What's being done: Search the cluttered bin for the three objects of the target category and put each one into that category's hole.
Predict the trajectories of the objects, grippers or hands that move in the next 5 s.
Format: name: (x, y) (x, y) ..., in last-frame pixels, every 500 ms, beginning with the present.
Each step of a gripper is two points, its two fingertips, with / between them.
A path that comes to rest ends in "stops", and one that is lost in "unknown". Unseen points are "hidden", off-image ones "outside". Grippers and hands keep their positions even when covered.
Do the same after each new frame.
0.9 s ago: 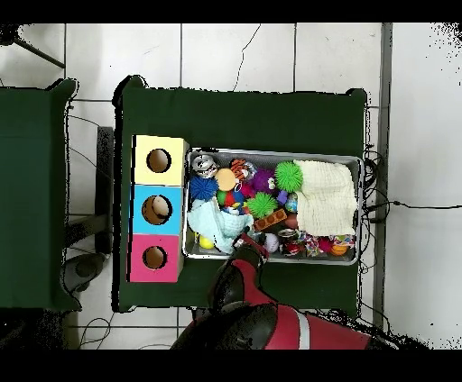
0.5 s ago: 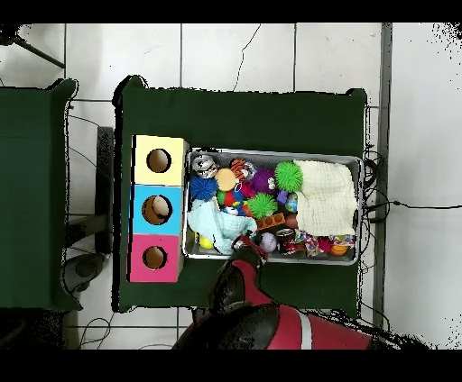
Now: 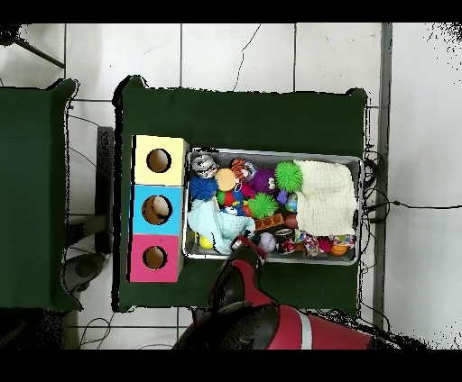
crumpled silvery-blue wrapper: hidden hidden hidden (243, 252) (240, 256) (238, 259) (238, 262) (237, 266) stops
gripper: (254, 232)/(260, 236) (254, 232)/(259, 236) (249, 235)/(255, 239) (248, 247)/(255, 252) (248, 251)/(257, 257) (248, 254)/(259, 262) (248, 258)/(259, 266) (239, 281)/(250, 289) (236, 292)/(248, 299) (238, 294)/(250, 301) (238, 301)/(249, 308)

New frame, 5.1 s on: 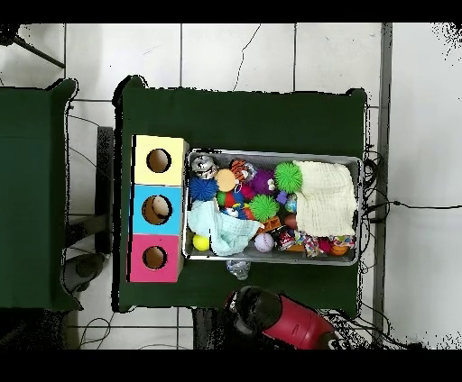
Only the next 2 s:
gripper: (238, 305)/(250, 312) (242, 301)/(254, 307) (244, 296)/(256, 301) stops

